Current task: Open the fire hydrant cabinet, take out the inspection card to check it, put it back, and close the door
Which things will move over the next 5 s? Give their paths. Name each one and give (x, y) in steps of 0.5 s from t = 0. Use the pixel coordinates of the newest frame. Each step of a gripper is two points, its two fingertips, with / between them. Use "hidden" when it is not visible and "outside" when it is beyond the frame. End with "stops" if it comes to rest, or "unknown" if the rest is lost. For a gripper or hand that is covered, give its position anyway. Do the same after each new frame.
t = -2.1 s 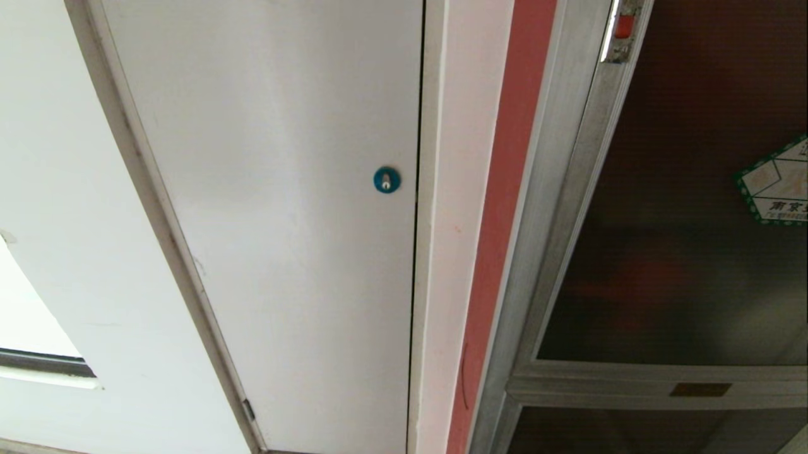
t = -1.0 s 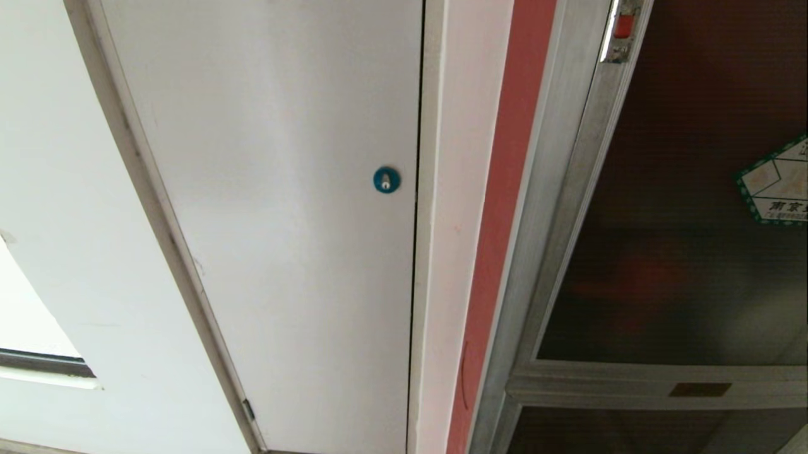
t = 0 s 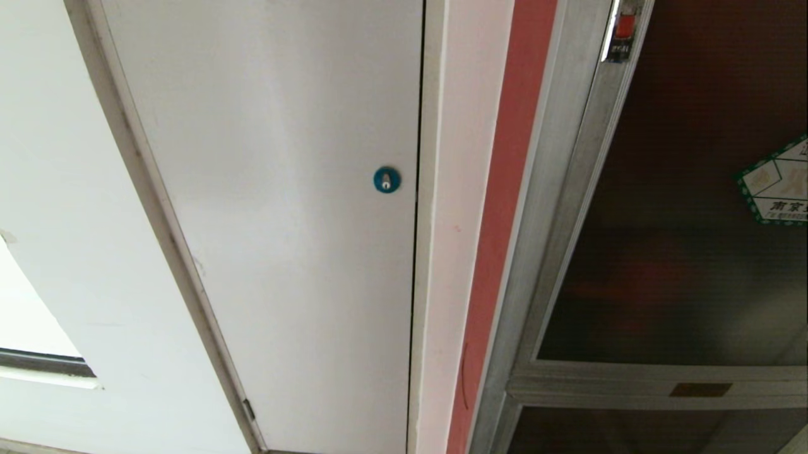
right gripper: outside (684, 34)/(683, 49) (658, 25)/(658, 38) (629, 17)/(630, 30) (620, 23)/(620, 36) (620, 28)/(621, 41) (633, 32)/(635, 45) (659, 30)/(659, 43) (675, 10)/(672, 24) (640, 7)/(638, 19) (614, 0)/(613, 4)

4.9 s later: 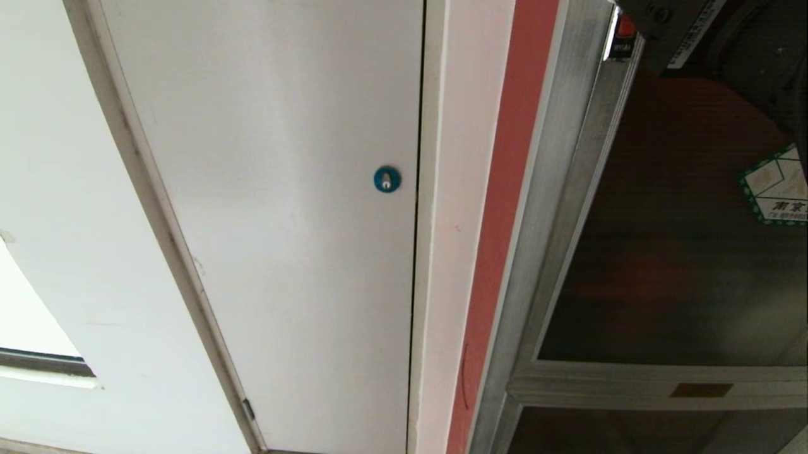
metal-framed glass cabinet door: (704, 183) (704, 183) (704, 183) (705, 183) (712, 190) (726, 219) (742, 261) (752, 283) (751, 281) (749, 276) (746, 273)
right gripper: (614, 0)/(612, 4) (618, 0)/(617, 4) (623, 0)/(622, 5) (629, 0)/(628, 5) (644, 0)/(643, 4) outside outside outside outside outside outside

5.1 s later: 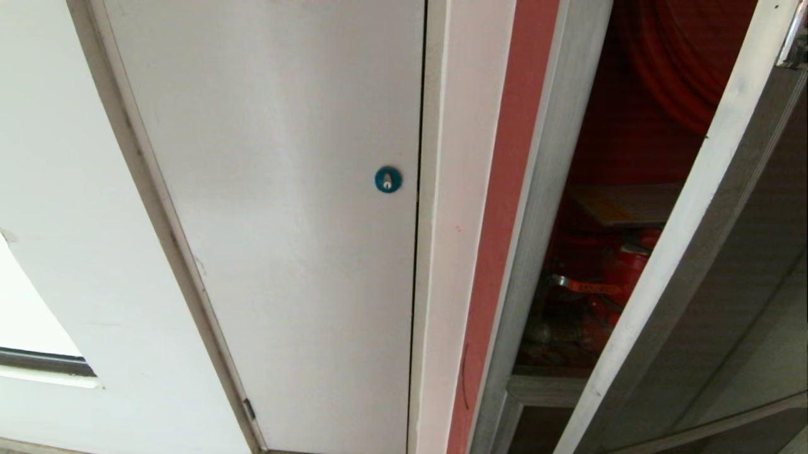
left gripper: outside outside outside outside outside outside outside outside outside (324, 263)/(322, 256) (501, 257)/(498, 251)

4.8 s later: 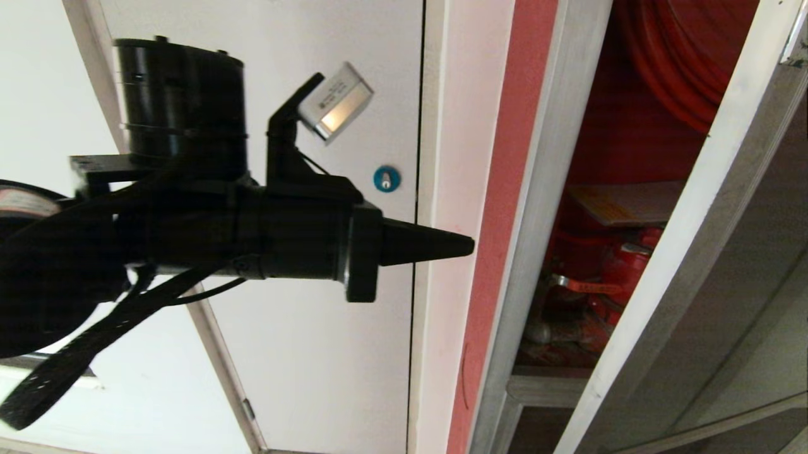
metal-framed glass cabinet door: (747, 274) (747, 274) (747, 274) (762, 318) (785, 419) hidden hidden hidden hidden hidden hidden
left gripper: (473, 247)/(471, 242) (543, 271)/(540, 265) (612, 294)/(608, 288) (665, 329)/(660, 322) (740, 406)/(734, 399) outside outside (534, 352)/(530, 347) (381, 311)/(378, 306) (185, 252)/(182, 247) (68, 363)/(63, 356)

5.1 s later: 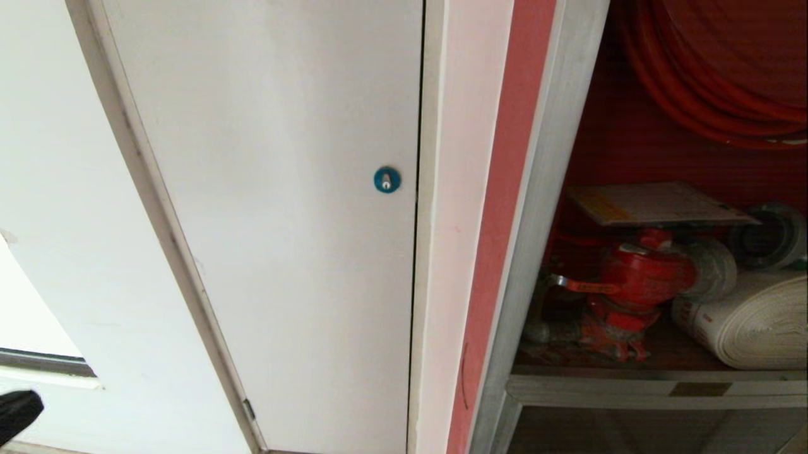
metal-framed glass cabinet door: hidden hidden hidden hidden hidden hidden (780, 410) (752, 271) (707, 173) (678, 138) (660, 127)

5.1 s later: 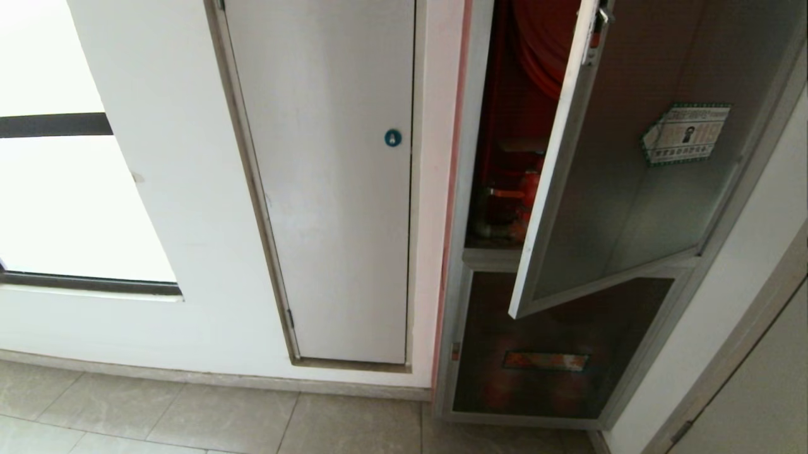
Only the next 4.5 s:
right gripper: outside outside outside outside outside outside (645, 262)/(644, 269) (549, 180)/(549, 187) (528, 137)/(530, 143) (514, 102)/(518, 107)

